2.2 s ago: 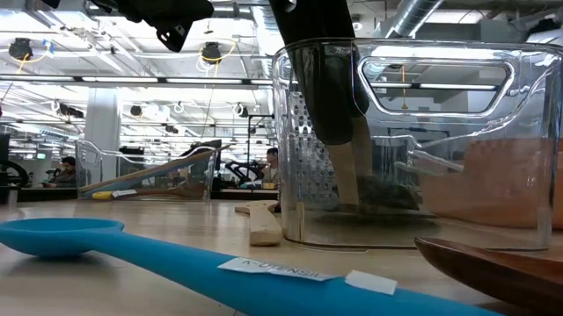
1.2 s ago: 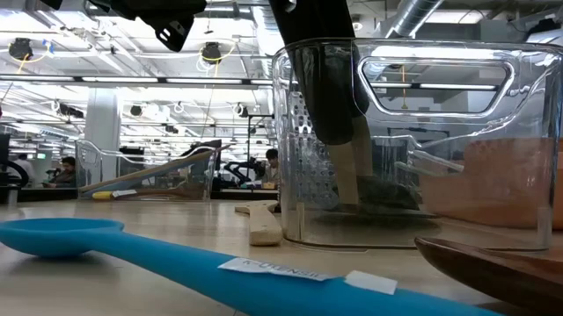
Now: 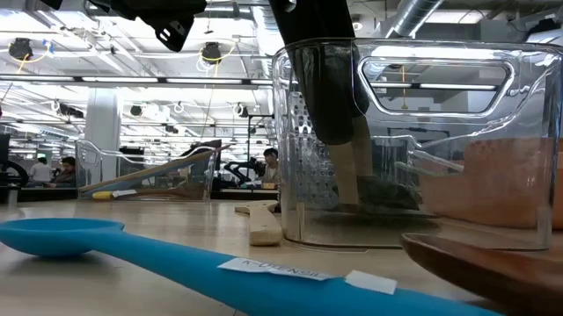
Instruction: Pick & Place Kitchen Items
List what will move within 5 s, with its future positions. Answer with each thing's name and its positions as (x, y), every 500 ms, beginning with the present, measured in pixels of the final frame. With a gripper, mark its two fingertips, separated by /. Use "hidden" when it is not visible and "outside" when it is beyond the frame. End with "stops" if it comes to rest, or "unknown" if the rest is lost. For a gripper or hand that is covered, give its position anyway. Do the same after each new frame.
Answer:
dark wooden spoon: (496, 272) (502, 265) (508, 89) hidden hidden hidden (413, 7) (389, 31) (364, 54) hidden hidden
robot's left gripper: (203, 5)/(202, 5) (203, 5)/(202, 5) (203, 5)/(203, 4) outside outside outside outside outside outside (266, 2)/outside outside
robot's right gripper: outside outside outside outside outside outside outside (376, 18)/(378, 18) (354, 44)/(356, 44) (342, 40)/(344, 39) (336, 43)/(338, 42)

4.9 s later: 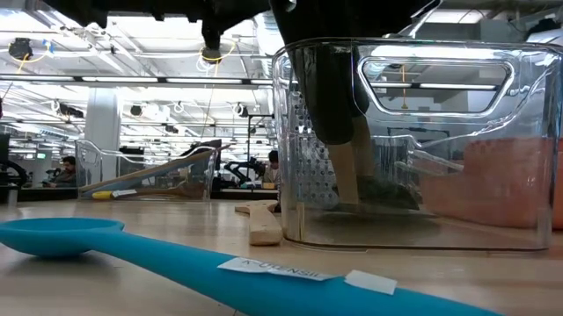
dark wooden spoon: hidden hidden hidden hidden hidden hidden (208, 31) (184, 73) (155, 126) (148, 154) (150, 163)
robot's left gripper: (270, 3)/outside outside outside outside outside (268, 8)/(268, 8) (219, 17)/(219, 16) (197, 76)/(197, 76) (175, 126)/(175, 126) (153, 159)/(154, 159) (156, 158)/(161, 160)
robot's right gripper: (336, 43)/(338, 43) (337, 41)/(339, 40) (338, 39)/(340, 38) (338, 39)/(340, 38) (333, 37)/(346, 33) (396, 5)/(397, 7) (465, 22)/(464, 22) (528, 43)/(528, 43) (523, 86)/(523, 86) stops

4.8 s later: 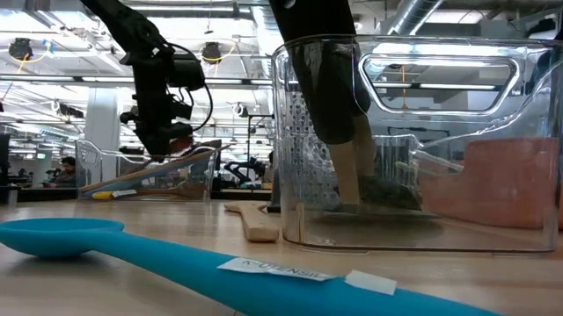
robot's left gripper: (157, 159)/(160, 160) (159, 138)/(164, 140) (175, 72)/(177, 70) (173, 31)/(173, 31) outside outside outside outside outside outside (127, 124)/(126, 124)
robot's right gripper: (520, 89)/(520, 89) (520, 89)/(520, 89) (509, 82)/(509, 82) (490, 89)/(490, 89) (474, 94)/(474, 94) (482, 90)/(482, 90) (482, 90)/(482, 90) (482, 90)/(482, 90) (478, 89)/(478, 89) stops

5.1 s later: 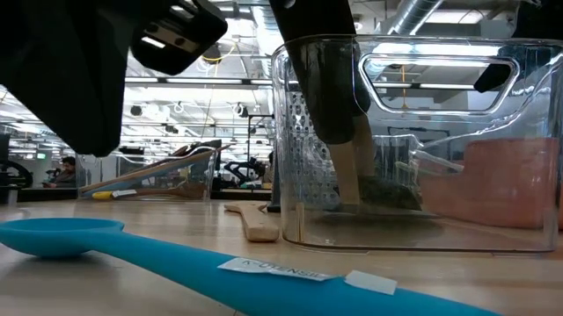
blue silicone spoon: (233, 272) (233, 272) (234, 272) (254, 266) (274, 260) (272, 259) (217, 169) (185, 166) (167, 213) (167, 248) (167, 248)
robot's left gripper: (113, 145)/(112, 144) (131, 138)/(106, 136) (142, 216)/(96, 226) (160, 248)/(124, 259) (140, 257)/(129, 261) (95, 266)/(92, 267) (75, 148)/(74, 148) (64, 118)/(64, 118) (29, 175)/(28, 175) outside (5, 228)/(2, 229)

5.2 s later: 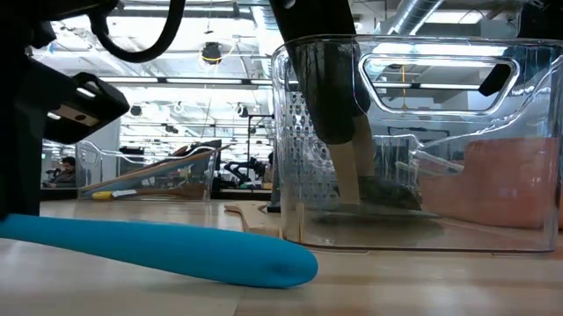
blue silicone spoon: (167, 248) (157, 250) (165, 246) (169, 241) (37, 13) hidden hidden hidden (193, 12) (185, 68) (158, 118)
robot's left gripper: (10, 253)/(7, 254) (39, 256)/(19, 261) (59, 296)/(43, 303) (35, 275)/(32, 275) outside outside outside outside (218, 1)/(218, 1) (193, 65)/(193, 65) (161, 127)/(161, 127)
robot's right gripper: (482, 91)/(482, 91) (482, 91)/(482, 91) (482, 91)/(482, 91) (482, 91)/(482, 91) (482, 91)/(482, 91) (482, 91)/(482, 91) (481, 91)/(481, 91) (468, 93)/(468, 93) (458, 93)/(458, 93) stops

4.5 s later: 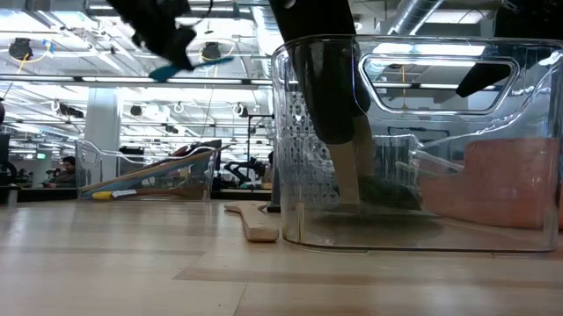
blue silicone spoon: (185, 68) (158, 118) (148, 144) (148, 154) (148, 164) (148, 168) (148, 169) (151, 176) stops
robot's left gripper: (193, 65)/(193, 65) (161, 127)/(161, 127) (161, 150)/(162, 151) (149, 168)/(149, 168) (148, 167)/(150, 170) (160, 160)/(163, 162) (167, 153)/(170, 155) (177, 141)/(180, 142) (179, 92)/(182, 89) (167, 43)/(165, 40) (194, 108)/(194, 107)
robot's right gripper: (458, 93)/(458, 93) (458, 93)/(458, 93) (450, 96)/(450, 96) (450, 95)/(450, 95) (450, 95)/(450, 95) (450, 95)/(450, 95) (451, 96)/(451, 96) (451, 96)/(451, 96) (451, 96)/(451, 96) (442, 95)/(442, 95) (396, 88)/(396, 88)

